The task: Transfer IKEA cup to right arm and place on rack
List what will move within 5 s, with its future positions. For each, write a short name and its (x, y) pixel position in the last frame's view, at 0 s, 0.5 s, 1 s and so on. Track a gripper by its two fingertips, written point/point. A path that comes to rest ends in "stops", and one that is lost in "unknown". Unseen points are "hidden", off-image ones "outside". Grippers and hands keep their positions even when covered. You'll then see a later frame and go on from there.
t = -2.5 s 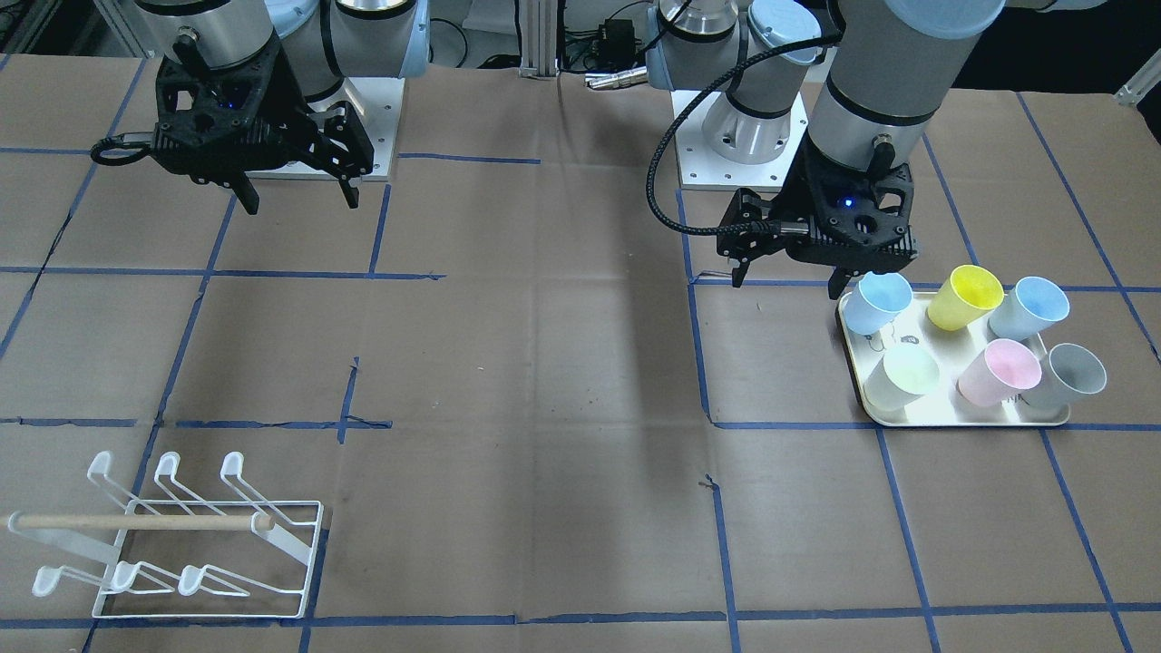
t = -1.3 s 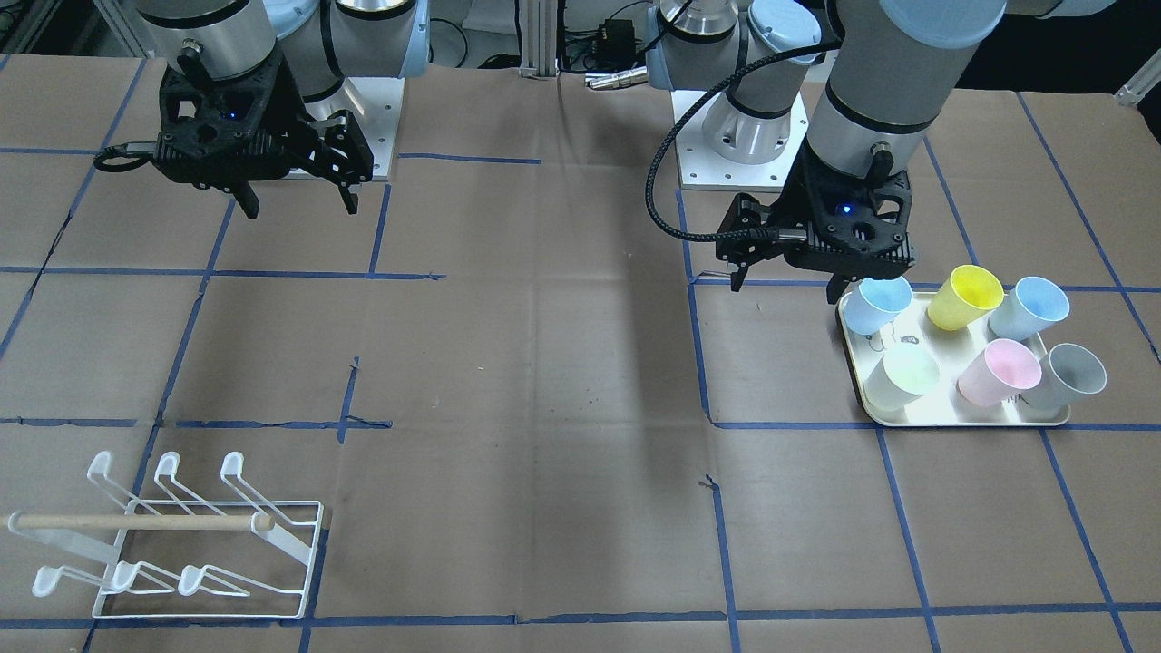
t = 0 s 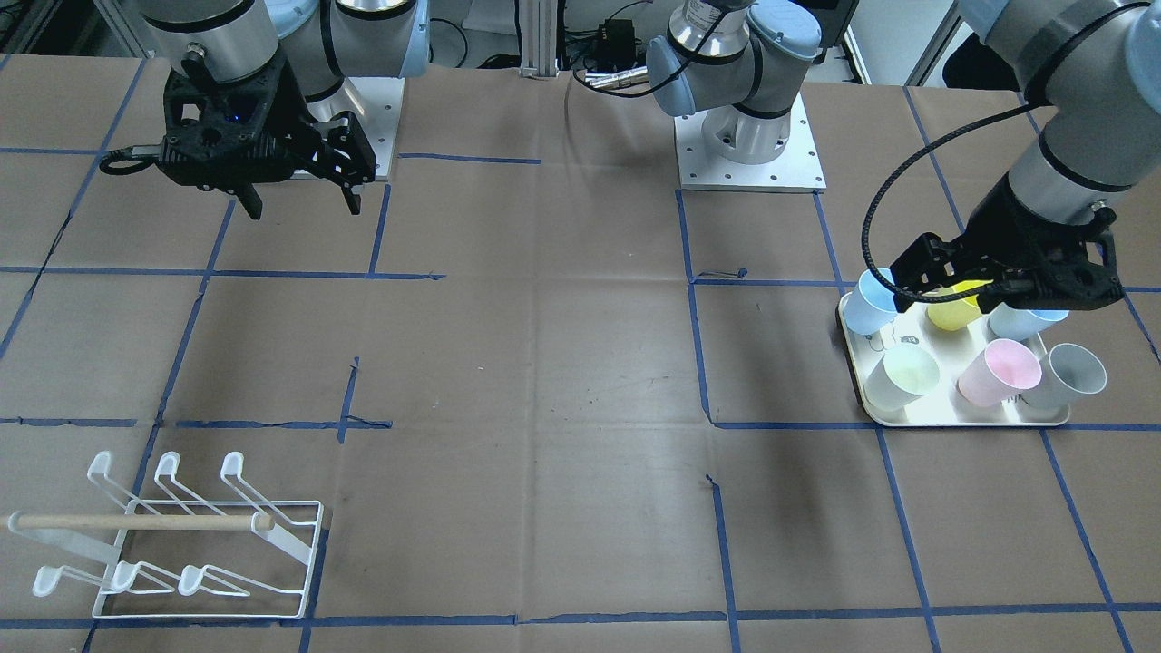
white cup: (902, 375) (902, 375) (902, 375) (902, 375) (902, 375) (920, 366) (938, 356) (958, 346) (986, 336) (886, 368) (774, 404)
robot's left gripper: (973, 307)/(897, 306) (981, 320)/(910, 321) (941, 361)/(876, 362) (913, 362)/(852, 364) (917, 362)/(862, 364) (896, 364)/(879, 365) (895, 360)/(894, 360) (945, 327)/(944, 328) (978, 308)/(977, 308) (915, 351)/(913, 350) (801, 399)/(799, 398)
robot's right gripper: (354, 209)/(265, 214) (354, 210)/(266, 215) (355, 210)/(266, 215) (355, 210)/(266, 215) (355, 210)/(266, 215) (355, 210)/(266, 215) (355, 210)/(267, 215) (351, 222)/(260, 227) (356, 270)/(264, 272) (432, 308)/(380, 311) (429, 298)/(411, 309)

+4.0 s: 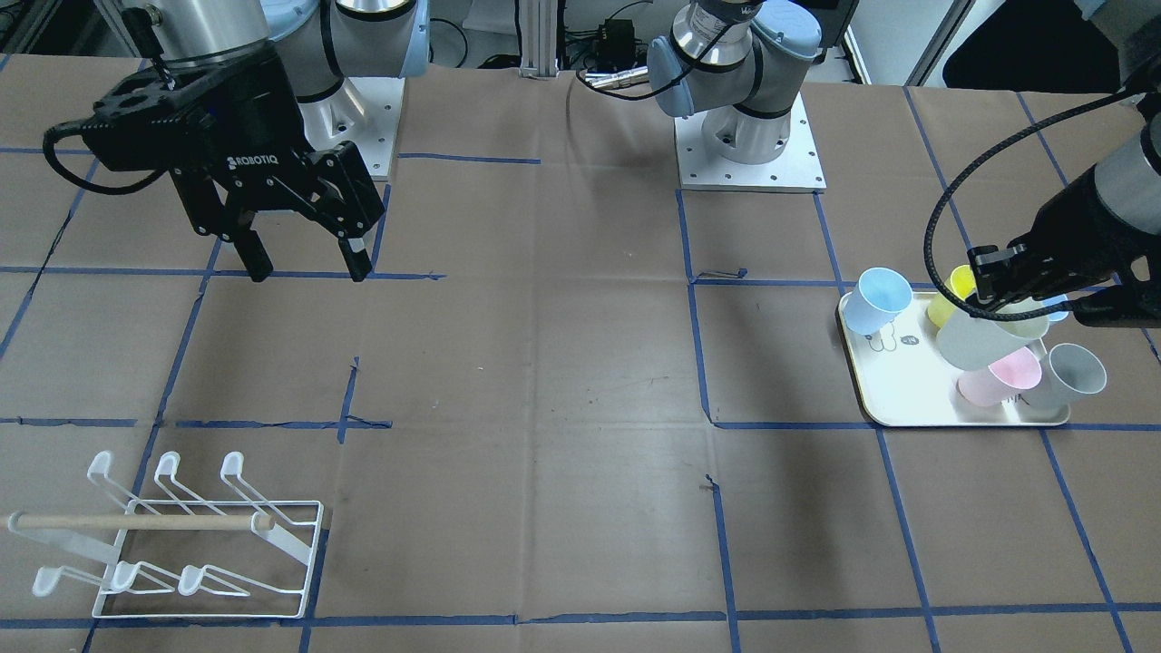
white cup: (989, 336) (877, 371) (765, 407) (661, 437) (618, 416) (574, 395) (540, 377) (537, 369) stops
robot's left gripper: (974, 309)/(972, 309) (909, 356)/(907, 355) (788, 400)/(786, 399) (655, 383)/(653, 382) (601, 353)/(600, 352) (570, 347)/(569, 345) (544, 328)/(542, 326) (540, 318)/(539, 316) stops
robot's right gripper: (361, 276)/(272, 277) (435, 309)/(386, 312) (429, 296)/(413, 308) (452, 292)/(457, 309) (489, 300)/(489, 316) (494, 308)/(494, 323) (487, 335)/(488, 345) (475, 364)/(480, 369) (477, 375)/(482, 378) (500, 372)/(502, 375) (520, 381)/(518, 382)

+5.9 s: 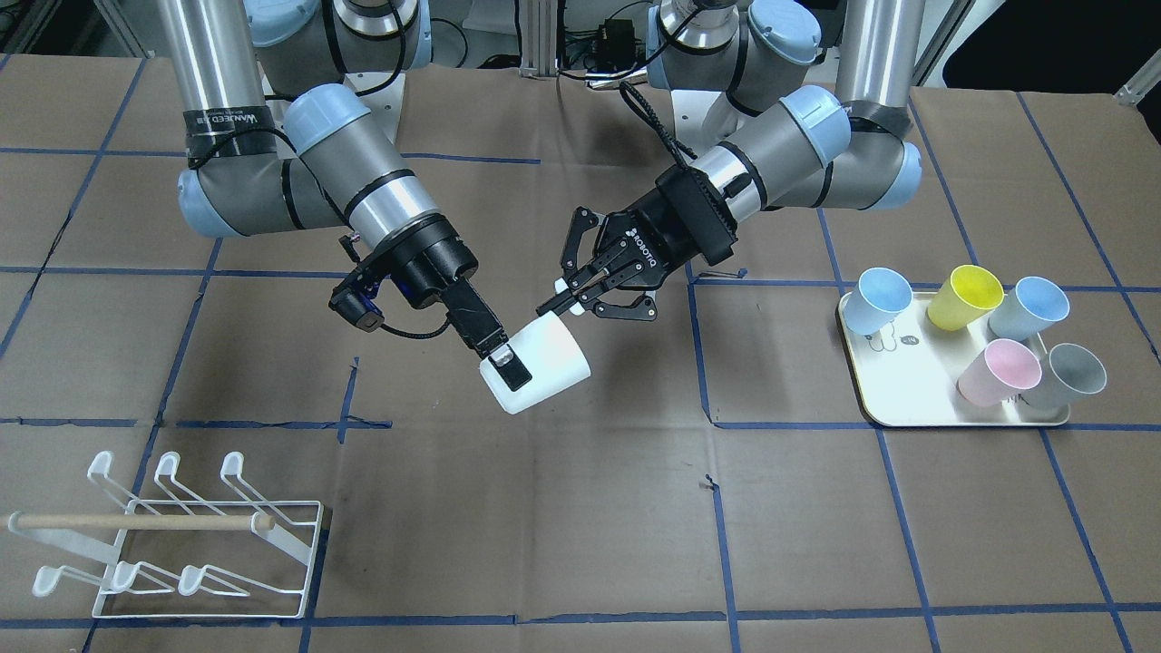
white cup: (535, 365) (536, 365) (538, 363) (544, 357) (550, 350) (546, 352) (515, 365) (408, 406) (307, 449) (211, 495) (133, 538)
robot's left gripper: (539, 317)/(538, 316) (540, 317)/(538, 315) (541, 317)/(539, 315) (548, 323)/(534, 305) (569, 328)/(533, 278) (643, 325)/(596, 269) (721, 334)/(662, 273) (783, 372)/(720, 340) (805, 361)/(732, 357) (837, 275)/(758, 285) (852, 240)/(768, 247)
robot's right gripper: (521, 384)/(519, 384) (524, 387)/(522, 386) (528, 389)/(525, 388) (537, 381)/(533, 382) (539, 379)/(536, 380) (550, 372)/(545, 372) (511, 394)/(510, 394) (391, 436)/(389, 445) (286, 467)/(250, 488) (191, 493)/(120, 513) (156, 553)/(70, 569)

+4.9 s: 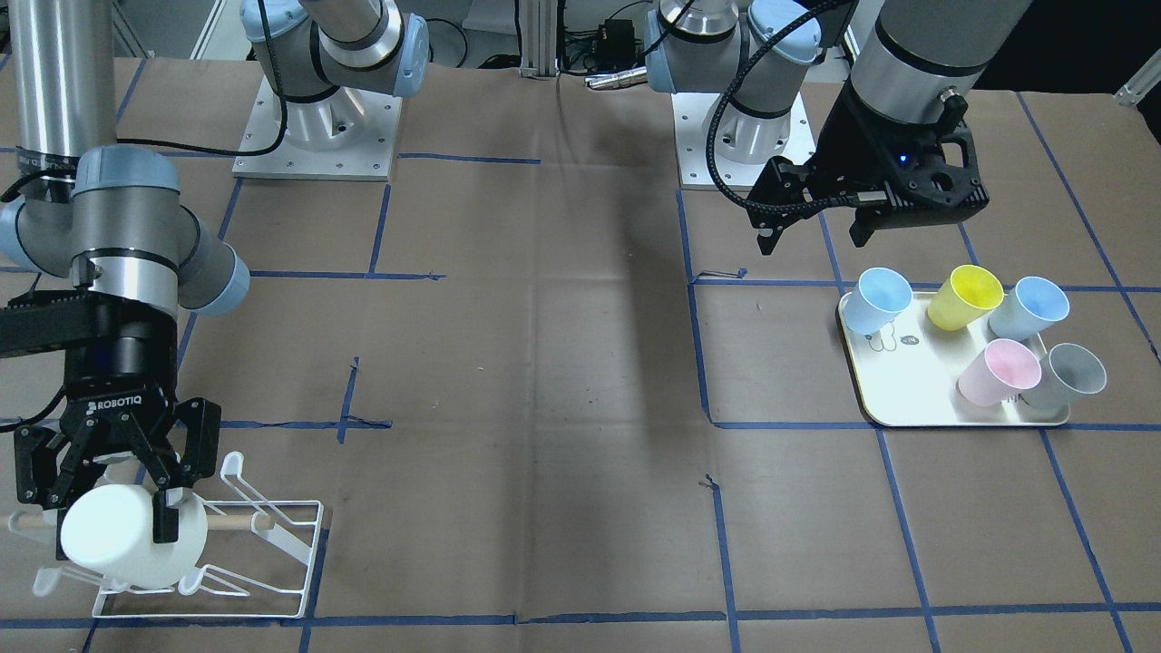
white cup: (132, 533) (135, 559) (138, 585) (146, 597) (163, 590) (179, 589) (195, 590) (210, 591) stops
light blue cup: (876, 301) (876, 301) (876, 301) (876, 301) (876, 301) (876, 301) (876, 301) (878, 301) (896, 298) (915, 295) (947, 299)
robot's left gripper: (851, 242)/(767, 249) (867, 242)/(784, 243) (932, 241)/(859, 241) (931, 228)/(866, 227) (911, 252)/(850, 251) (897, 273)/(838, 274) (886, 284)/(829, 284) (880, 289)/(834, 287) (860, 289)/(858, 289) (877, 284)/(876, 284) (941, 271)/(939, 271)
robot's right gripper: (159, 542)/(74, 558) (154, 591)/(72, 606) (157, 612)/(76, 628) (172, 610)/(95, 625) (189, 602)/(116, 616) (201, 598)/(130, 612) (208, 595)/(138, 609) (219, 585)/(122, 605) (211, 567)/(106, 594) (193, 519)/(71, 552) (190, 486)/(64, 521)

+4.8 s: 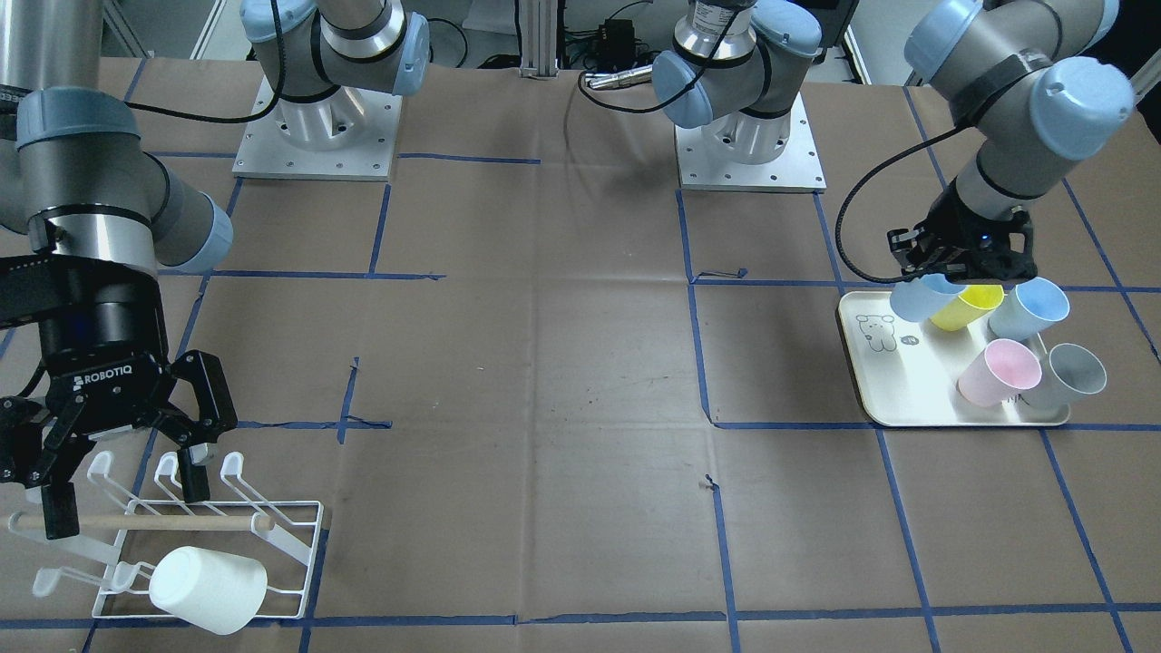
light blue cup: (925, 294) (951, 320) (959, 359) (929, 392) (844, 416) (760, 440) (689, 429) (639, 405) (592, 393) (580, 387) (571, 383)
robot's left gripper: (905, 277)/(904, 277) (977, 262)/(975, 262) (980, 299)/(979, 299) (924, 374)/(923, 374) (830, 411)/(829, 409) (747, 406)/(745, 404) (683, 390)/(682, 388) (641, 355)/(640, 353) (585, 351)/(584, 350) (569, 344)/(568, 342) (566, 341)/(565, 340)
robot's right gripper: (192, 502)/(69, 536) (223, 465)/(101, 509) (259, 432)/(165, 486) (290, 415)/(256, 458) (324, 377)/(340, 412) (374, 374)/(406, 396) (389, 405)/(424, 415) (408, 425)/(438, 427) (424, 421)/(444, 425) (466, 413)/(476, 411) (475, 417)/(480, 407)

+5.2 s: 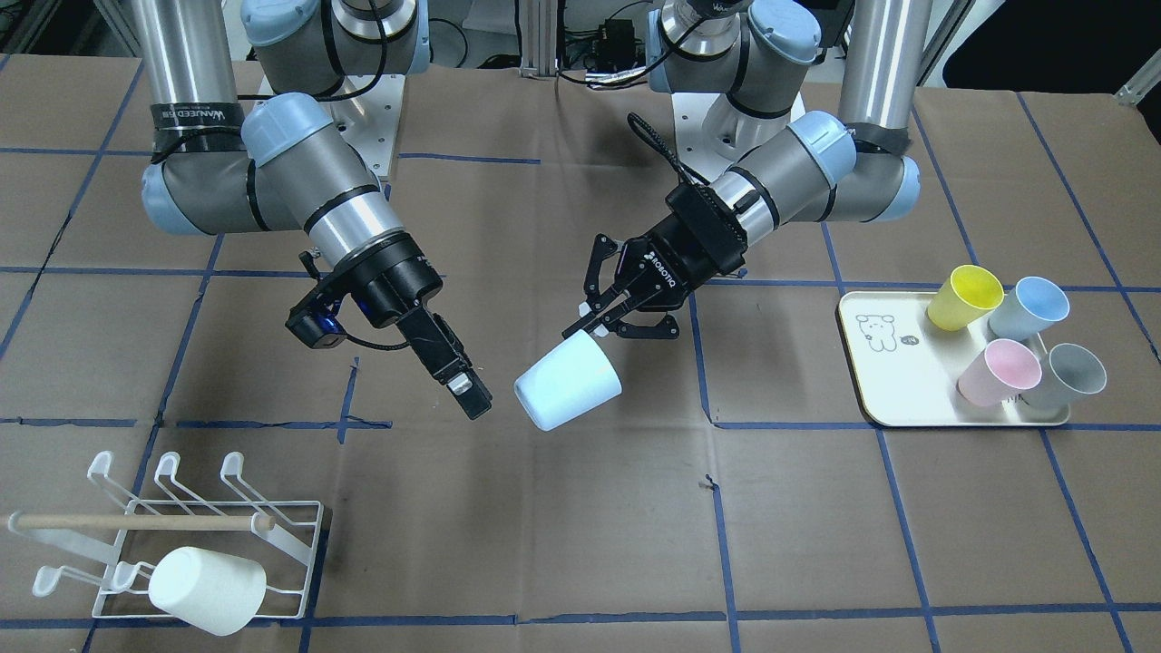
robot's left gripper: (565, 341)/(564, 339) (564, 339)/(563, 337) (563, 338)/(562, 337) (563, 338)/(562, 336) (564, 336)/(562, 335) (563, 335)/(562, 333) (563, 334)/(562, 332) (563, 333)/(562, 332) (566, 336)/(563, 332) (586, 356)/(552, 312) (619, 360)/(564, 290)
robot's right gripper: (481, 412)/(484, 403) (503, 399)/(502, 393) (510, 399)/(507, 392) (526, 396)/(520, 389) (540, 400)/(531, 393) (554, 400)/(543, 392) (561, 400)/(548, 391) (563, 403)/(553, 395) stops

